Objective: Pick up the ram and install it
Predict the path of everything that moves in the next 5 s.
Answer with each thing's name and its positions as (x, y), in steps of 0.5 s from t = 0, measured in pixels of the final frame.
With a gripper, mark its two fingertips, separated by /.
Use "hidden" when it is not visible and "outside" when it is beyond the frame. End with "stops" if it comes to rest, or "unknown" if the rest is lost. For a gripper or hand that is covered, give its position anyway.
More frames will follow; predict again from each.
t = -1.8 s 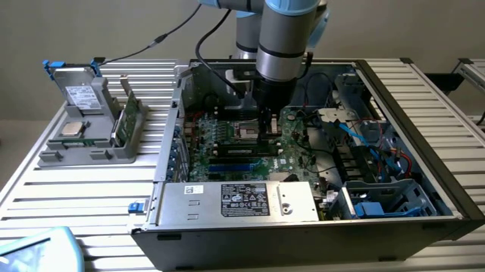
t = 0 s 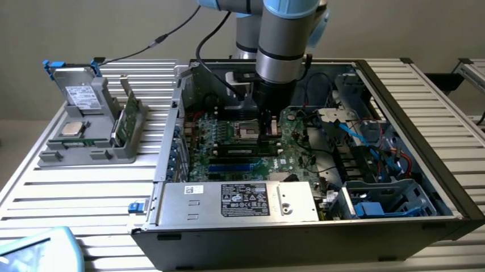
gripper: (262, 145)/(262, 145) (262, 145)/(262, 145) (261, 144)/(261, 145) (258, 143)/(258, 143) (252, 142)/(252, 143) (246, 143)/(246, 143) (242, 143)/(242, 143) stops

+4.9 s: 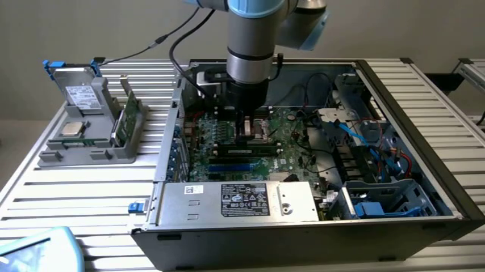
gripper: (241, 144)/(241, 144) (240, 145)/(240, 145) (240, 145)/(240, 146) (240, 143)/(240, 143) (243, 141)/(243, 141) (247, 140)/(247, 140) (251, 141)/(251, 141) stops

